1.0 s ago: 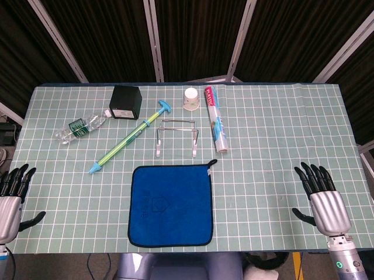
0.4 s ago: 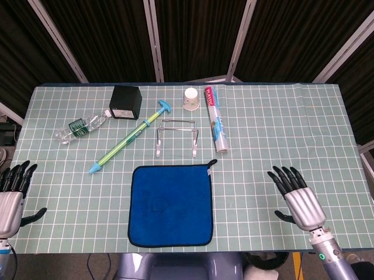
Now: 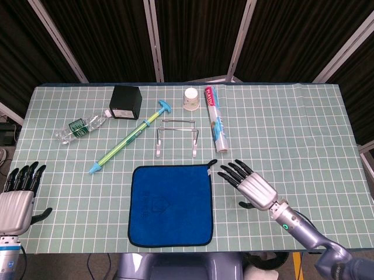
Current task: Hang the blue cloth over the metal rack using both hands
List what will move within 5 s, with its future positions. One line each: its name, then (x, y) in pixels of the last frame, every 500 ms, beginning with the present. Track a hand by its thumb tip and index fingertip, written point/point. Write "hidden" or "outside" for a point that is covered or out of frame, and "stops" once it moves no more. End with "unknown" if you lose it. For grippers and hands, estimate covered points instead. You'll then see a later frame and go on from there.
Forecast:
left hand: (51, 208)/(45, 166) (52, 207)/(46, 164) (51, 206)/(44, 164) (50, 206)/(44, 164) (51, 206)/(45, 164) (55, 204)/(50, 162) (80, 200)/(87, 168) (114, 200)/(125, 181) (127, 203)/(140, 188) (132, 204)/(145, 191) (139, 202)/(150, 193)
right hand: (240, 204)/(218, 173) (213, 202)/(185, 184) (210, 201)/(183, 186) (209, 202)/(185, 188) (205, 202)/(183, 189) (200, 201)/(189, 194) (198, 201)/(191, 196) stops

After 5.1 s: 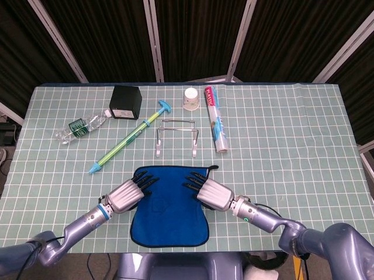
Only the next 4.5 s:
blue cloth: (170, 205) (170, 197) (165, 164) (160, 134) (160, 119) (162, 126) (162, 135) (164, 137) stops
left hand: (140, 202)/(151, 193) (142, 191)/(150, 182) (138, 156)/(145, 144) (132, 125)/(138, 113) (130, 110)/(136, 98) (129, 116)/(134, 106) (127, 126)/(132, 115) (128, 130)/(133, 119) (125, 137)/(127, 110) (103, 149)/(100, 109)
right hand: (199, 201)/(193, 196) (199, 194)/(193, 188) (192, 158)/(186, 150) (189, 123)/(183, 113) (192, 109)/(187, 99) (195, 115)/(191, 106) (197, 127)/(194, 118) (201, 131)/(197, 121) (205, 139)/(195, 114) (227, 156)/(216, 119)

